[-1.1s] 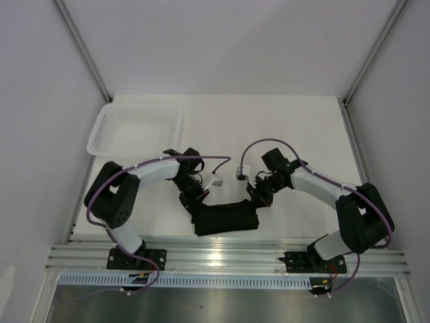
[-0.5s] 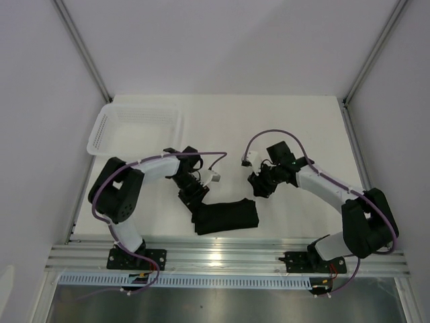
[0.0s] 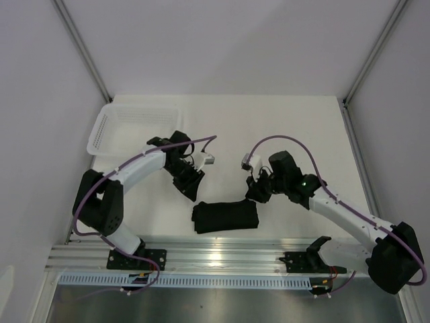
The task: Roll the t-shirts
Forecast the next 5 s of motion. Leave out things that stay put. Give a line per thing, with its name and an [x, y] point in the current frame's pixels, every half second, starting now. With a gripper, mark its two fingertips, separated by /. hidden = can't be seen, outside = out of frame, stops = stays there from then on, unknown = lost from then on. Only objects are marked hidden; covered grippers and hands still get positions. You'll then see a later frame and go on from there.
black t-shirt: [225, 216] [225, 216] [225, 215] [225, 215] [225, 215] [225, 215] [224, 215] [219, 197] [213, 185] [204, 160] [184, 126]
robot's left gripper: [192, 197]/[195, 200] [206, 206]/[207, 209] [206, 205]/[208, 207] [208, 190]/[211, 194] [226, 193]/[230, 204] [224, 201]/[229, 211] [225, 210]/[225, 210] [221, 195]/[221, 195] [214, 184]/[214, 184] [207, 157]/[207, 157] [189, 122]/[189, 122]
robot's right gripper: [246, 195]/[247, 194] [241, 207]/[241, 207] [243, 201]/[243, 201] [239, 190]/[244, 185] [248, 189]/[254, 185] [254, 192]/[261, 187] [258, 190]/[265, 185] [259, 189]/[266, 184] [258, 188]/[265, 184] [257, 187]/[264, 183] [251, 183]/[257, 178]

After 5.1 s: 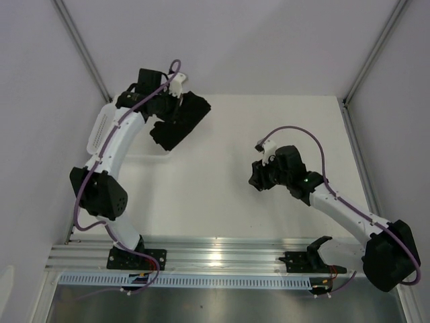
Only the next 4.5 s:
black t-shirt: [180, 120] [161, 120] [159, 130] [157, 133] stops
robot's left gripper: [180, 118]/[180, 118] [159, 114]/[159, 114] [155, 129]/[155, 129] [154, 136]/[154, 136] [149, 142]/[155, 138] [138, 133]/[145, 130] [154, 143]/[158, 143] [152, 147]/[158, 146] [133, 124]/[143, 125] [111, 133]/[123, 133]
robot's right gripper: [249, 181]/[256, 177] [239, 179]/[245, 174] [235, 180]/[241, 175] [231, 181]/[238, 176] [231, 182]/[237, 177] [230, 181]/[236, 176] [229, 181]/[235, 176] [230, 181]/[237, 176] [234, 157]/[253, 147] [250, 134]/[274, 133]

